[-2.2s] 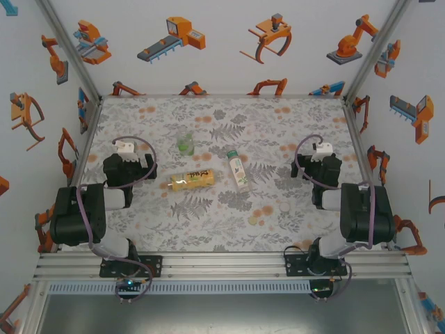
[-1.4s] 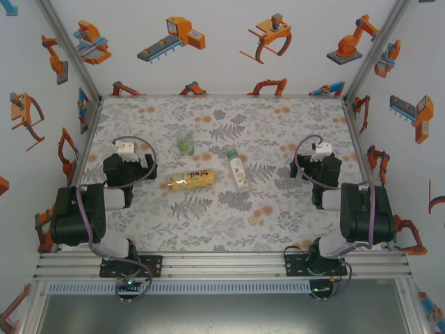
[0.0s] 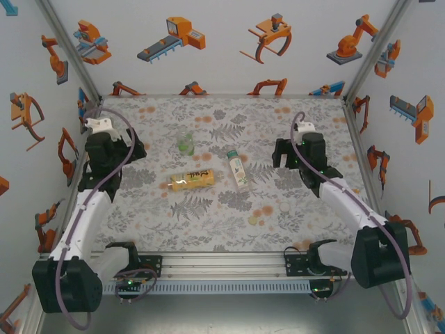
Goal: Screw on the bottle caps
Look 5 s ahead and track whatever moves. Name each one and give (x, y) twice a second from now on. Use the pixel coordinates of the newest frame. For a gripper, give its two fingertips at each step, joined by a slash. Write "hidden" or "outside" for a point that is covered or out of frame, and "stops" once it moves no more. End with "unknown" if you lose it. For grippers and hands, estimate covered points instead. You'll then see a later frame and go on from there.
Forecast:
clear bottle with green and white label: (238, 170) (238, 170) (238, 170) (238, 170) (238, 170) (240, 171) (248, 166) (255, 152) (248, 140) (238, 133) (238, 132)
robot's left gripper: (112, 140)/(137, 133) (113, 144)/(139, 139) (116, 148)/(141, 143) (116, 147)/(141, 142) (115, 148)/(141, 143) (115, 148)/(141, 144) (139, 136)/(162, 135) (194, 130)/(210, 139) (231, 129)/(242, 148) (242, 130)/(243, 153) (249, 133)/(247, 153)
robot's right gripper: (276, 145)/(296, 145) (251, 148)/(267, 149) (229, 152)/(245, 150) (223, 156)/(238, 152) (224, 161)/(237, 157) (225, 161)/(237, 157) (233, 149)/(246, 146) (241, 133)/(253, 132) (242, 123)/(252, 118) (240, 125)/(244, 115) (242, 128)/(243, 115)

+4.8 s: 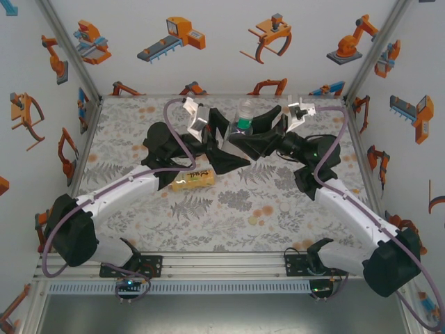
clear bottle with green and white label: (238, 131) (238, 132) (238, 133) (210, 131) (186, 127) (179, 131) (183, 140) stops
robot's left gripper: (247, 130)/(245, 153) (249, 136)/(248, 153) (249, 137)/(248, 152) (226, 134)/(229, 149) (189, 125)/(197, 136) (184, 136)/(193, 146) stops
robot's right gripper: (241, 126)/(243, 114) (241, 129)/(242, 116) (241, 131)/(242, 117) (251, 136)/(260, 118) (254, 144)/(268, 139) (264, 176)/(279, 176) (274, 189)/(288, 190) (278, 199)/(290, 200) stops

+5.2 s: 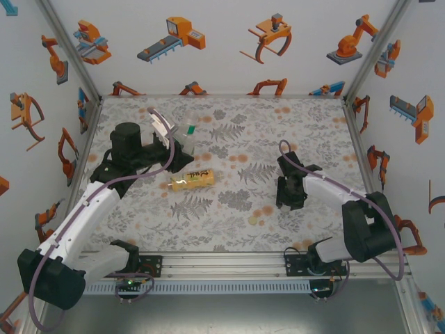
clear bottle with green and white label: (184, 141) (190, 147) (205, 168) (213, 187) (214, 192) (212, 195) (210, 197) (209, 196) (215, 187) (221, 179) (222, 179)
white bottle cap: (284, 207) (282, 202) (270, 188) (255, 182) (245, 184) (242, 187) (239, 189) (239, 188) (242, 177) (246, 167) (247, 166)
robot's left gripper: (186, 139)/(194, 148) (189, 141)/(197, 150) (209, 166)/(214, 178) (218, 183)/(219, 197) (218, 188)/(218, 203) (218, 191)/(217, 206) (215, 193)/(214, 208) (214, 192)/(214, 207) (216, 183)/(217, 198) (231, 165)/(234, 180) (242, 161)/(245, 175)
robot's right gripper: (280, 197)/(291, 198) (280, 194)/(290, 196) (267, 173)/(276, 172) (247, 170)/(252, 163) (239, 185)/(240, 173) (236, 189)/(236, 176) (234, 192)/(233, 179) (232, 189)/(232, 177) (232, 170)/(236, 165) (249, 149)/(256, 152) (260, 149)/(267, 155)

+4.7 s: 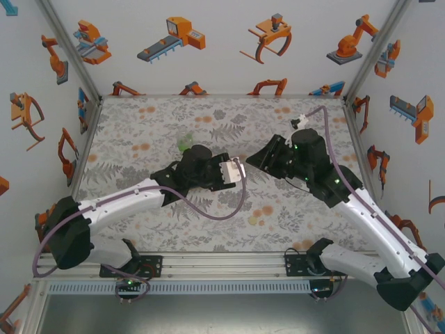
clear bottle with green and white label: (223, 175) (221, 181) (219, 187) (216, 193) (215, 197) (214, 201) (214, 201) (214, 200) (212, 192) (209, 184) (208, 179)
white bottle cap: (248, 163) (246, 168) (245, 174) (243, 180) (243, 184) (242, 188) (242, 188) (241, 186) (238, 178) (236, 169) (232, 162)
robot's left gripper: (237, 163)/(240, 178) (247, 161)/(250, 176) (244, 164)/(244, 179) (228, 193)/(223, 206) (225, 206)/(219, 217) (226, 206)/(220, 217) (227, 207)/(220, 217) (226, 207)/(220, 218) (224, 192)/(221, 205) (217, 175)/(219, 189) (211, 169)/(214, 183)
robot's right gripper: (254, 149)/(262, 154) (262, 148)/(271, 156) (266, 146)/(280, 149) (248, 176)/(254, 159) (242, 195)/(240, 174) (240, 194)/(237, 175) (239, 190)/(237, 175) (237, 189)/(236, 176) (233, 174)/(236, 164) (236, 153)/(242, 152) (237, 148)/(242, 153)

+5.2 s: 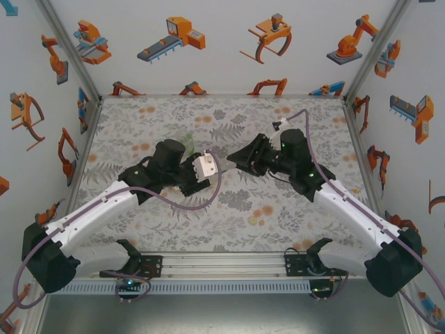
clear bottle with green and white label: (207, 177) (209, 176) (215, 187) (220, 196) (219, 198) (218, 198) (218, 196) (215, 187) (212, 177) (209, 173) (208, 170)
white bottle cap: (230, 160) (233, 161) (242, 175) (249, 188) (248, 191) (248, 191) (247, 189) (242, 175) (237, 162) (230, 160) (225, 160)
robot's left gripper: (209, 168)/(213, 182) (215, 167)/(218, 182) (225, 184)/(223, 198) (227, 197)/(222, 209) (226, 199)/(221, 211) (227, 199)/(221, 211) (227, 198)/(221, 210) (220, 180)/(220, 195) (215, 166)/(218, 181) (213, 162)/(216, 176) (212, 161)/(216, 175)
robot's right gripper: (236, 147)/(241, 153) (243, 140)/(252, 146) (251, 158)/(259, 146) (248, 195)/(247, 174) (247, 195)/(246, 178) (246, 194)/(245, 178) (246, 192)/(245, 178) (239, 168)/(242, 159) (240, 144)/(246, 145) (234, 146)/(242, 150) (224, 146)/(232, 150)

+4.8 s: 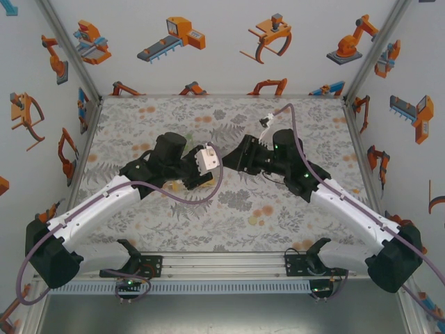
clear bottle with green and white label: (208, 170) (207, 170) (208, 170) (232, 170) (270, 161) (277, 131) (276, 125) stops
white bottle cap: (225, 161) (223, 159) (225, 159) (240, 159) (273, 145) (279, 114) (279, 108) stops
robot's right gripper: (226, 149)/(234, 152) (222, 146)/(228, 149) (223, 146)/(229, 149) (238, 146)/(249, 147) (267, 139)/(278, 139) (275, 110)/(286, 110) (274, 103)/(285, 103) (275, 103)/(285, 103) (274, 102)/(285, 102) (274, 98)/(285, 98) (273, 98)/(287, 98)

